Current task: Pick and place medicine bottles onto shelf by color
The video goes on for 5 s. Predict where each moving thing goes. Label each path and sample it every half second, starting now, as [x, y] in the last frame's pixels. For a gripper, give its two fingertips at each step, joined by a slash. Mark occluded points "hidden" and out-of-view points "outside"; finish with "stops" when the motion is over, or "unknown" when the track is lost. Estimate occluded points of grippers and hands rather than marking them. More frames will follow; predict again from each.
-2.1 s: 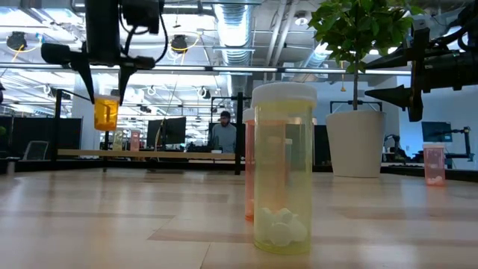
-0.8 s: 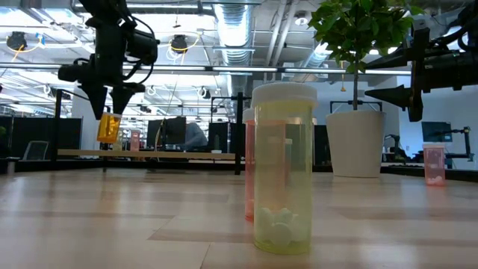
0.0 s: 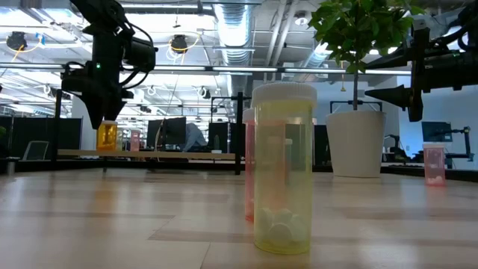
robot's left gripper: [96, 128]/[106, 127] [93, 128]/[102, 126] [90, 127]/[104, 126] [94, 114]/[113, 112] [115, 98]/[136, 97] [121, 94]/[145, 92] [129, 90]/[157, 86] [130, 77]/[162, 70] [96, 66]/[146, 66] outside/[12, 21] outside

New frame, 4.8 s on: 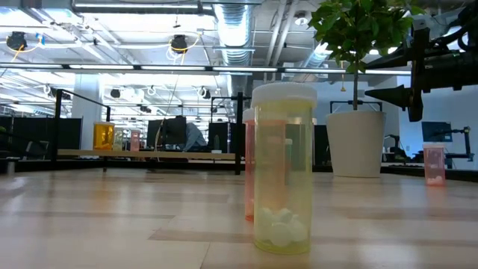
pink medicine bottle: hidden hidden hidden hidden hidden hidden hidden [116, 129] [120, 129] [126, 129] [131, 129]
robot's left gripper: outside outside outside outside outside outside outside/[20, 130] [107, 126]/[122, 126] [130, 121]/[140, 121] [131, 125]/[140, 125] [126, 126]/[134, 126]

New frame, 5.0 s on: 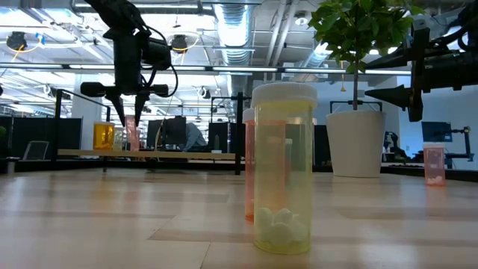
robot's left gripper: [126, 126]/[134, 126] [119, 126]/[128, 126] [125, 128]/[133, 128] [123, 133]/[132, 133] [125, 133]/[134, 134] [123, 133]/[132, 134] [122, 133]/[131, 134] [122, 133]/[132, 134] [123, 133]/[132, 134] [125, 133]/[135, 134] [122, 140]/[132, 141]

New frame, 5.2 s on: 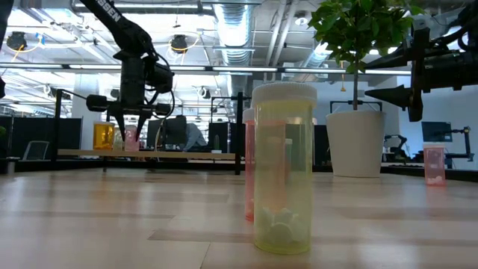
robot's left gripper: [125, 141]/[135, 141] [129, 139]/[139, 139] [124, 139]/[134, 140] [121, 140]/[130, 140] [120, 140]/[130, 141] [122, 138]/[133, 138] [120, 122]/[140, 123] [136, 104]/[156, 104] [148, 97]/[169, 95] [168, 77]/[194, 69] [93, 53]/[127, 50]

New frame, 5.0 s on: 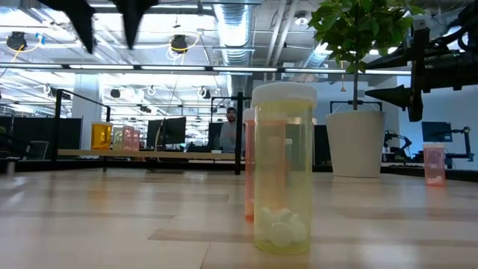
robot's left gripper: [93, 53]/[127, 50] outside outside outside outside outside outside outside outside [37, 115]/[50, 113] [116, 122]/[128, 121]

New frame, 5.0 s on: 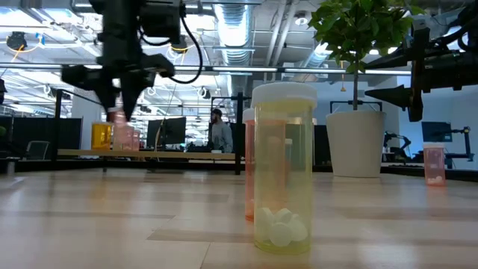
pink medicine bottle: [119, 126] [132, 125] [145, 124] [155, 125] [151, 131] [150, 132] [148, 135] [145, 138] stops
robot's left gripper: [116, 122]/[128, 121] [153, 105]/[163, 103] [153, 114]/[162, 112] [150, 120]/[158, 120] [145, 129]/[154, 130] [144, 130]/[153, 130] [143, 133]/[152, 134] [140, 135]/[150, 136] [140, 135]/[149, 136] [137, 137]/[146, 138] [136, 140]/[145, 141]

